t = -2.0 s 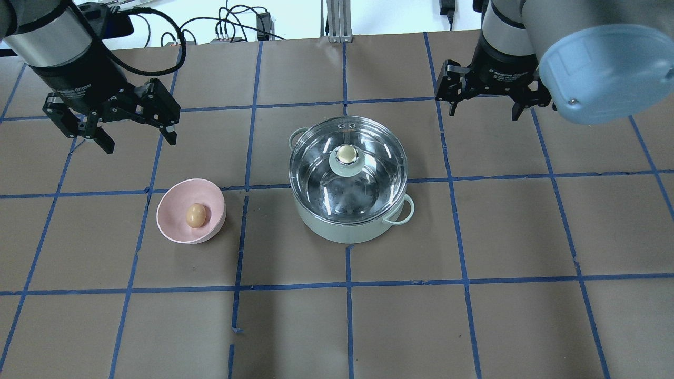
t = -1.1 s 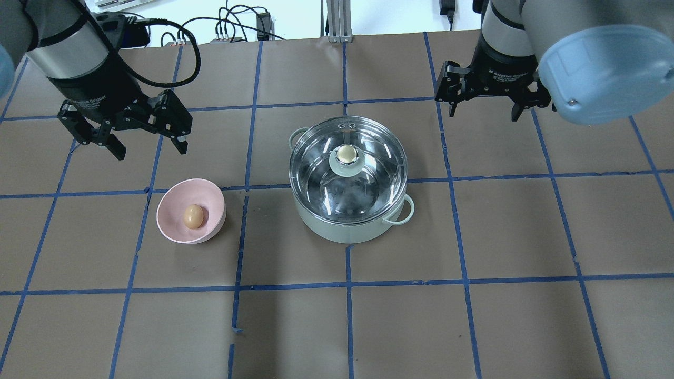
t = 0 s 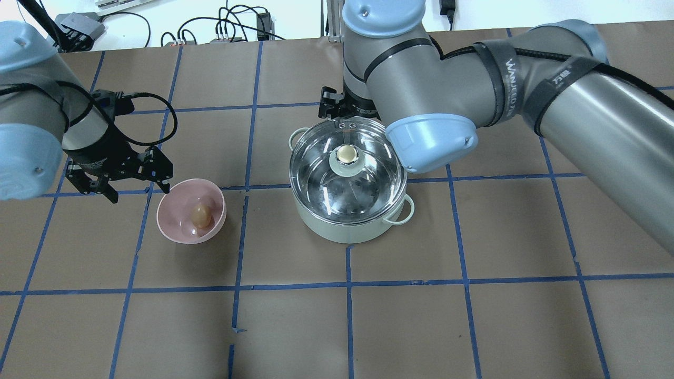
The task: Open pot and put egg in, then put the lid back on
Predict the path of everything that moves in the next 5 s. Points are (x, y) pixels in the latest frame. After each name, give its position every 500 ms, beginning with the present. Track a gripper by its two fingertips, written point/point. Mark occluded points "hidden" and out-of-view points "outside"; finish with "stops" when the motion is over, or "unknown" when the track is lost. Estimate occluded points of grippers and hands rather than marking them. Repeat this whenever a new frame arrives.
glass pot lid: (349, 169) (348, 169) (347, 169) (346, 169) (353, 163) (397, 147) (461, 129) (492, 123) (497, 132) (492, 141) (495, 133)
brown egg: (201, 217) (190, 217) (193, 216) (197, 216) (190, 217) (198, 216) (203, 219) (200, 219) (198, 217) (197, 210) (191, 185)
robot's left gripper: (119, 198)/(166, 190) (146, 195)/(188, 188) (160, 195)/(200, 190) (165, 202)/(204, 197) (166, 206)/(205, 199) (172, 214)/(210, 208) (178, 222)/(214, 215) (185, 224)/(210, 219) (190, 222)/(208, 219) (188, 213)/(206, 210) (183, 192)/(202, 189)
robot's right gripper: (341, 125)/(388, 131) (326, 145)/(371, 150) (325, 152)/(368, 156) (335, 155)/(359, 157) (340, 147)/(364, 149) (383, 126)/(410, 131) (449, 110)/(478, 114) (488, 102)/(518, 105) (487, 112)/(516, 116) (482, 121)/(511, 125) (486, 112)/(516, 116)

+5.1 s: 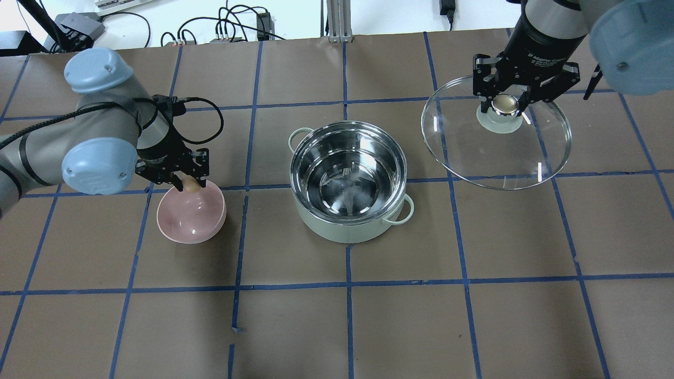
brown egg: (191, 182) (233, 152) (285, 143) (313, 156) (313, 165) (318, 180) stops
robot's left gripper: (183, 188)/(203, 185) (222, 157)/(242, 155) (276, 147)/(297, 146) (303, 160)/(324, 160) (303, 168)/(323, 169) (284, 154)/(324, 158) (213, 140)/(260, 141) (143, 139)/(199, 138) (130, 131)/(187, 128) (106, 122)/(164, 116) (107, 124)/(164, 118)

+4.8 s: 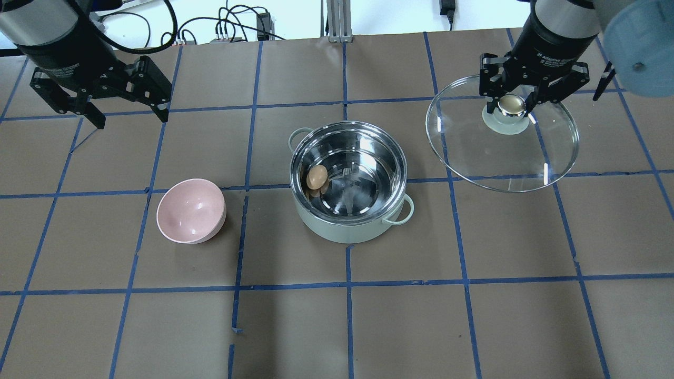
glass pot lid: (502, 132) (482, 139) (462, 147) (419, 157) (354, 169) (348, 171) stops
robot's left gripper: (105, 123)/(163, 117) (108, 126)/(165, 120) (108, 127)/(165, 121) (111, 131)/(169, 125) stops
robot's right gripper: (492, 112)/(522, 116) (486, 118)/(516, 122) (474, 122)/(505, 126) (396, 134)/(424, 138) (342, 152)/(367, 154) (333, 165)/(358, 167) (329, 160)/(353, 160) (330, 161)/(354, 160) (332, 160)/(356, 158) stops

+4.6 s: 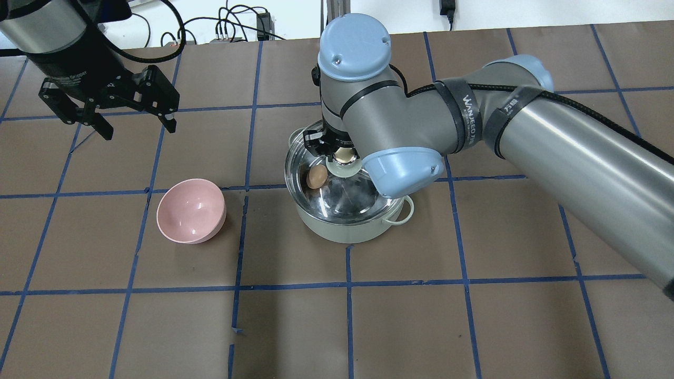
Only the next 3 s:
robot's right gripper: (332, 158)/(357, 156) (331, 157)/(359, 154) (336, 149)/(365, 147) (350, 127)/(382, 127) (407, 84)/(455, 90) (456, 82)/(513, 93) (468, 83)/(527, 93)

